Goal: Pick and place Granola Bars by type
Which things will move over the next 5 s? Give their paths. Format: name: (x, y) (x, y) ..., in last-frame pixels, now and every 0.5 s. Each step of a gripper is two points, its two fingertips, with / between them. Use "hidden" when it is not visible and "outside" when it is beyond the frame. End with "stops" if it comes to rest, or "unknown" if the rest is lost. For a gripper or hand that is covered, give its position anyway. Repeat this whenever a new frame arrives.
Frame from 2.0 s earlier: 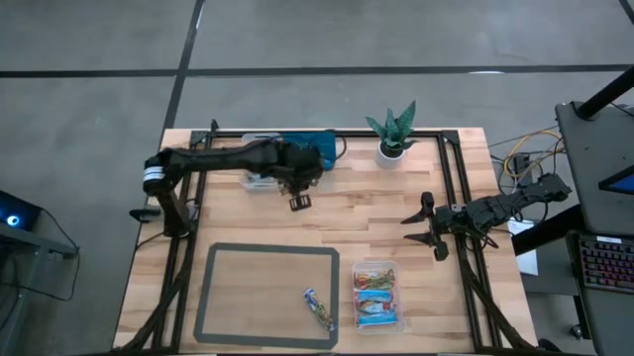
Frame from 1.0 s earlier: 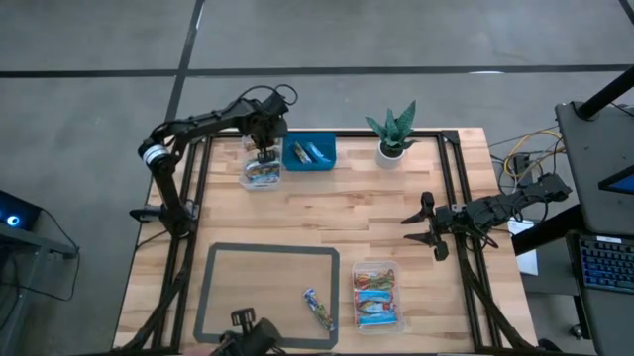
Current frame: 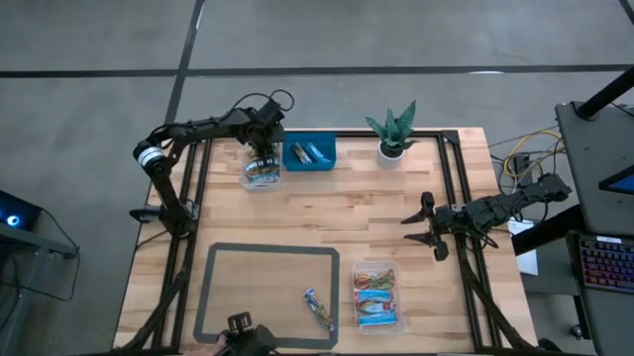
blue-ended granola bar: (319, 310) (319, 310) (319, 310) (319, 310) (319, 310) (319, 310) (319, 310) (319, 310) (319, 311) (320, 308) (324, 288)
robot's left gripper: (265, 143)/(266, 148) (266, 137)/(269, 149) (262, 149)/(266, 166) (276, 196)/(268, 214) (281, 224)/(270, 241) (291, 268)/(278, 283) (305, 291)/(291, 304) (315, 298)/(300, 310) (316, 299)/(303, 309) (312, 302)/(311, 303) (311, 291)/(311, 291)

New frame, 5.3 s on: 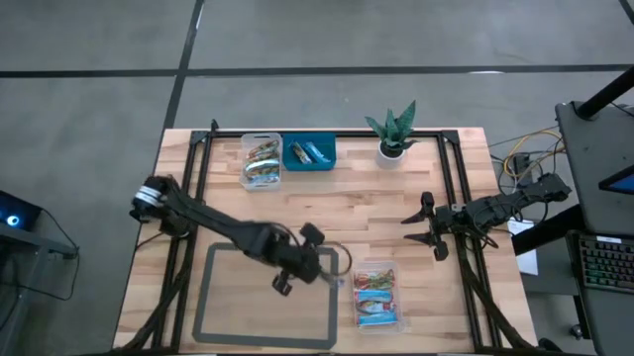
blue-ended granola bar: (326, 276) (318, 230) (300, 189) (303, 143) (320, 118) (321, 129) hidden hidden hidden hidden (326, 156)
robot's left gripper: (313, 266)/(313, 266) (304, 225)/(304, 225) (285, 187)/(285, 187) (291, 143)/(291, 143) (312, 122)/(312, 122) (314, 131)/(314, 131) (314, 146)/(314, 146) (317, 155)/(317, 155) (318, 156)/(321, 156) (318, 151)/(326, 152) (320, 136)/(333, 139)

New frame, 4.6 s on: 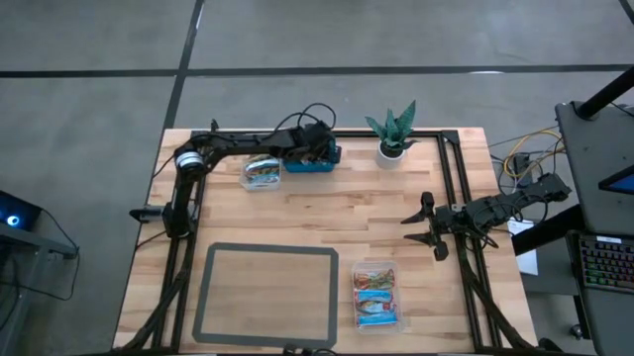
robot's left gripper: (317, 150)/(326, 152) (322, 132)/(335, 136) (320, 131)/(333, 139) (294, 163)/(304, 173) (278, 198)/(279, 210) (260, 211)/(259, 223) (256, 217)/(253, 229) (253, 214)/(249, 226) stops

